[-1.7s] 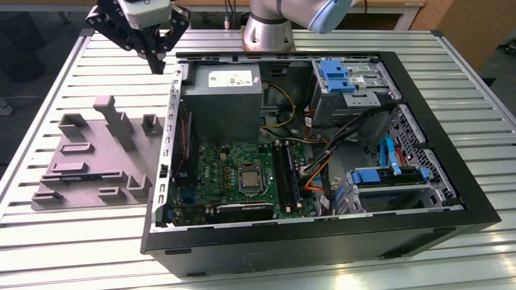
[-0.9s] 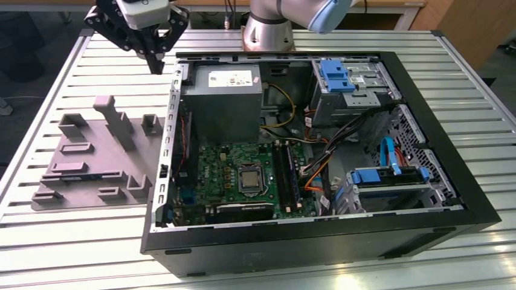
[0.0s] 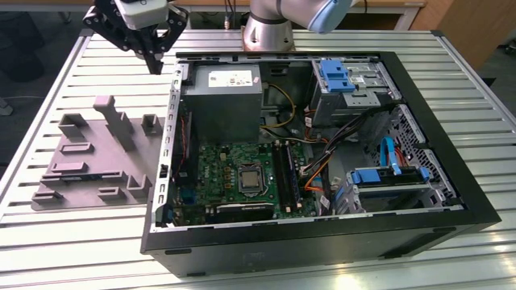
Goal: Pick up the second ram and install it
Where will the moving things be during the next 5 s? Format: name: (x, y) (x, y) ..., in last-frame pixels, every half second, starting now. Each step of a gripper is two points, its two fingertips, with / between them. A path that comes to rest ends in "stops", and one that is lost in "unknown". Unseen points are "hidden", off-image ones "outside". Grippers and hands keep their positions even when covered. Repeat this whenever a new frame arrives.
gripper: (159, 83)/(159, 83) (158, 83)/(158, 83) (157, 83)/(157, 83) (155, 84)/(154, 84) (150, 84)/(149, 84) (139, 87)/(139, 87) (125, 89)/(124, 89) (110, 91)/(110, 91) (96, 94)/(95, 94) (82, 97)/(81, 97) (72, 102)/(71, 102)

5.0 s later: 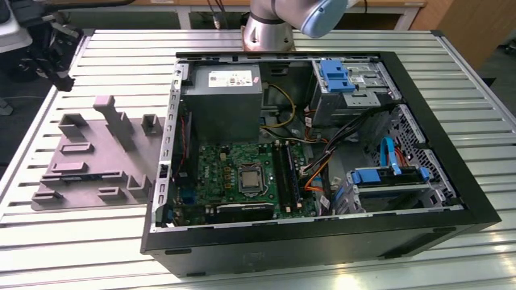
gripper: (72, 102)/(71, 102) (64, 111)/(64, 111) (55, 118)/(55, 118) (49, 120)/(48, 120) stops

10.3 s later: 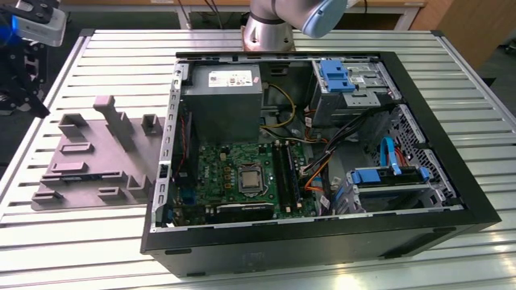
gripper: (48, 128)/(48, 129) (48, 129)/(48, 129) (49, 130)/(48, 131) (49, 132)/(49, 132) (51, 130)/(48, 135) (53, 126)/(46, 140) (54, 127)/(45, 147) (54, 132)/(45, 152) (56, 136)/(48, 156) (59, 140)/(51, 159) (62, 142)/(54, 161)

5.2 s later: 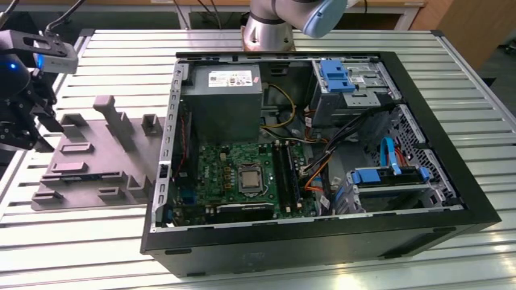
gripper: (62, 143)/(54, 162) (63, 147)/(56, 166) (66, 150)/(59, 169) (68, 152)/(61, 171) (71, 156)/(64, 175) (71, 161)/(65, 180) (73, 164)/(66, 183) (75, 167)/(68, 185) (77, 169)/(71, 187) (79, 171)/(73, 190) (80, 173)/(74, 192)

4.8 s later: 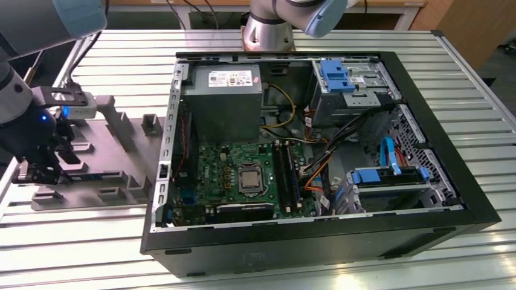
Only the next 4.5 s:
gripper: (79, 173)/(74, 191) (80, 174)/(75, 191) (80, 176)/(76, 190) (81, 177)/(77, 191) (83, 178)/(79, 192) (83, 179)/(79, 193) (83, 180)/(80, 192) stops

